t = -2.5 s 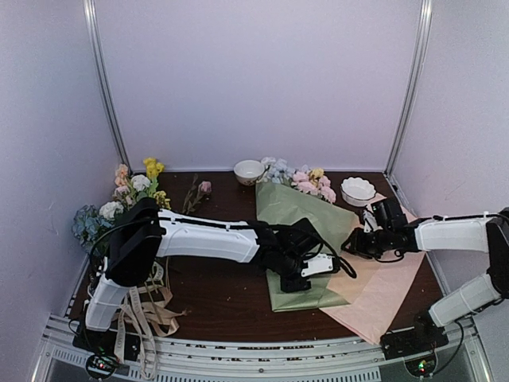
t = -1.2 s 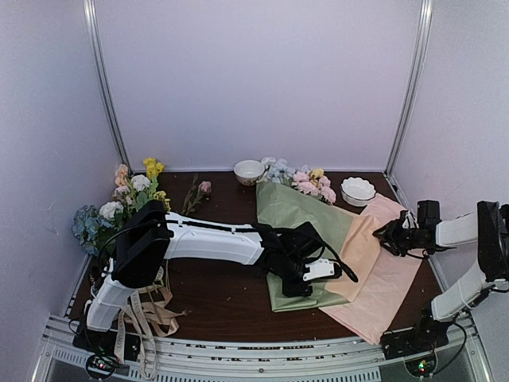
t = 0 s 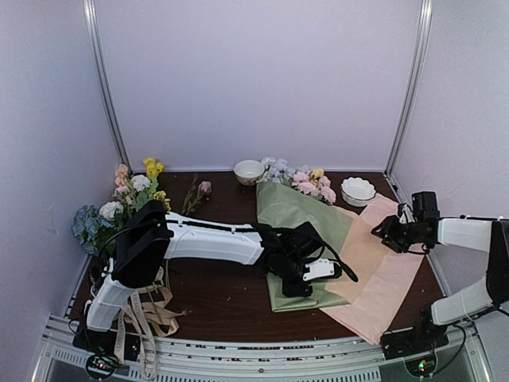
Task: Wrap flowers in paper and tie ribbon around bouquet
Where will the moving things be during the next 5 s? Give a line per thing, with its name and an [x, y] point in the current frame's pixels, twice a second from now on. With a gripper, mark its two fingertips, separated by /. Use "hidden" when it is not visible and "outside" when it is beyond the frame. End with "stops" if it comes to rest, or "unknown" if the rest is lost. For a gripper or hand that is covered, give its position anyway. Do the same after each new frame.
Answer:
green and peach wrapping paper: [315, 248] [315, 248] [315, 248] [315, 248] [314, 248] [308, 247] [297, 246] [292, 246] [288, 245] [281, 246] [278, 247]
pink, blue and yellow flower bunch: [298, 207] [298, 207] [298, 207] [298, 207] [298, 207] [298, 207] [296, 207] [294, 207] [291, 207] [286, 207] [284, 207]
robot's left gripper: [307, 280]/[308, 296] [307, 280]/[308, 296] [307, 280]/[308, 296] [307, 281]/[308, 296] [307, 281]/[308, 296] [307, 281]/[308, 296] [307, 280]/[308, 296] [298, 277]/[299, 300] [284, 280]/[285, 297] [283, 284]/[283, 302] [281, 255]/[285, 282]
robot's right gripper: [373, 231]/[383, 240] [379, 228]/[390, 242] [384, 221]/[399, 236] [379, 225]/[391, 239] [371, 229]/[379, 239] [361, 221]/[361, 221] [311, 204]/[311, 204] [294, 230]/[294, 230] [289, 226]/[289, 226] [267, 203]/[267, 204] [265, 224]/[265, 224]

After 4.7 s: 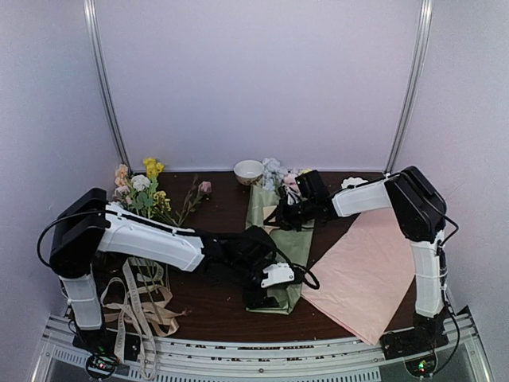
green and peach wrapping paper: [278, 247] [278, 247] [276, 246] [275, 246] [274, 245] [263, 245] [255, 244] [255, 243] [256, 243] [271, 245] [282, 247]
robot's left gripper: [277, 282]/[277, 306] [256, 221]/[270, 235] [257, 229]/[271, 236] [253, 228]/[270, 239] [258, 232]/[264, 238] [244, 245]/[244, 245] [245, 244]/[245, 244] [229, 234]/[243, 236] [230, 240]/[241, 241] [243, 246]/[243, 246] [268, 253]/[268, 253]
robot's right gripper: [265, 223]/[265, 223] [266, 218]/[266, 218] [266, 208]/[267, 208] [267, 208]/[268, 208] [268, 209]/[269, 209] [270, 207]/[278, 210] [245, 270]/[253, 267] [248, 276]/[255, 272] [253, 270]/[262, 266] [294, 243]/[311, 248] [312, 223]/[327, 228]

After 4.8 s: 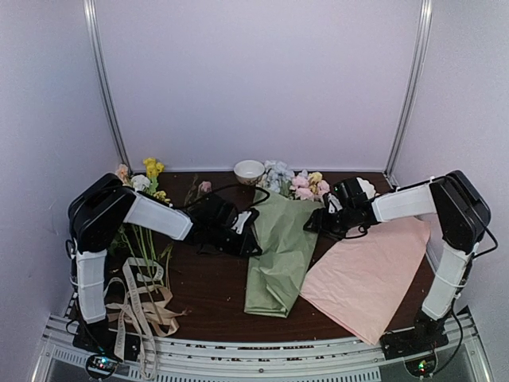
robot's left gripper: [261, 252]/[261, 252] [268, 253]/[268, 253] [259, 251]/[268, 251] [257, 208]/[267, 208] [262, 212]/[270, 215] [262, 212]/[262, 212] [259, 213]/[259, 213] [254, 198]/[254, 198] [249, 216]/[249, 216] stops
robot's right gripper: [304, 228]/[319, 234] [307, 217]/[325, 218] [277, 259]/[287, 259] [273, 257]/[282, 258] [273, 258]/[282, 258] [268, 259]/[275, 256] [253, 290]/[254, 288] [259, 308]/[260, 308] [267, 313]/[268, 310] [252, 276]/[257, 269] [253, 279]/[255, 276]

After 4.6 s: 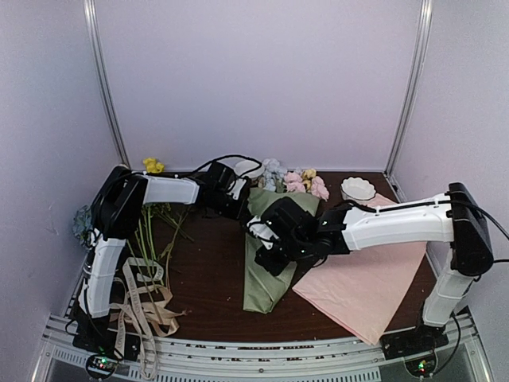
robot's left gripper: [249, 216]/[249, 216] [249, 216]/[249, 216] [249, 215]/[249, 215] [251, 196]/[252, 196] [249, 217]/[250, 217] stops
robot's right gripper: [256, 263]/[261, 258] [251, 287]/[254, 284] [253, 292]/[255, 287] [267, 301]/[268, 298] [274, 312]/[275, 309] [266, 258]/[267, 257] [259, 287]/[259, 286] [257, 286]/[257, 285] [266, 307]/[267, 306] [287, 262]/[301, 257] [285, 243]/[304, 250]

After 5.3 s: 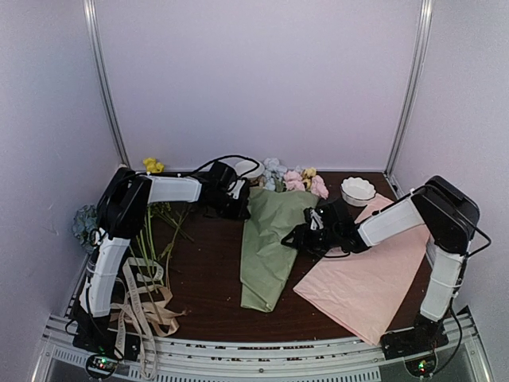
cream printed ribbon: [139, 310] [139, 310] [139, 310] [139, 311] [139, 311] [141, 304] [128, 226] [180, 266] [211, 285] [217, 287] [220, 287]
robot's left gripper: [249, 217]/[249, 217] [246, 216]/[251, 217] [206, 188]/[221, 192] [150, 265]/[162, 269] [159, 272]/[165, 274] [156, 232]/[156, 232] [98, 76]/[99, 76] [307, 177]/[307, 177] [317, 245]/[305, 282] [307, 243]/[297, 280] [240, 207]/[253, 217]

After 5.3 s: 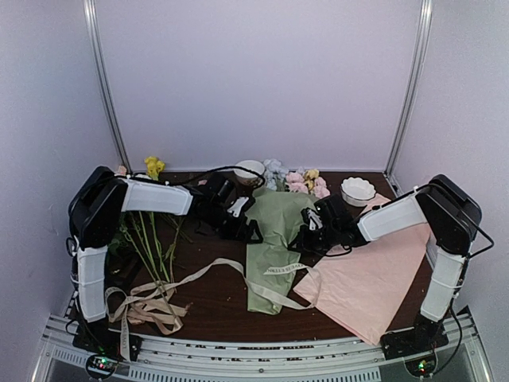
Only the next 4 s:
green and peach wrapping paper: [276, 242] [277, 242] [278, 242] [281, 237] [283, 233] [283, 217] [280, 216] [283, 233] [286, 243]
pink, blue and yellow flower bunch: [287, 206] [288, 207] [288, 207] [290, 204] [292, 202] [293, 190] [291, 189] [291, 200] [290, 206]
cream printed ribbon: [223, 287] [223, 287] [223, 287] [222, 287] [222, 287] [217, 299] [222, 295] [232, 275] [227, 270]
robot's left gripper: [243, 238]/[262, 241] [258, 245]/[263, 244] [259, 244]/[260, 244] [260, 240]/[260, 240] [263, 227]/[263, 227] [267, 207]/[267, 207] [265, 206]/[265, 206] [263, 224]/[264, 224] [268, 241]/[268, 241]
robot's right gripper: [289, 248]/[290, 248] [289, 247]/[289, 247] [293, 235]/[305, 238] [316, 275]/[331, 275] [312, 288]/[313, 288] [297, 333]/[297, 333] [311, 293]/[312, 293] [366, 169]/[367, 169] [313, 161]/[313, 161]

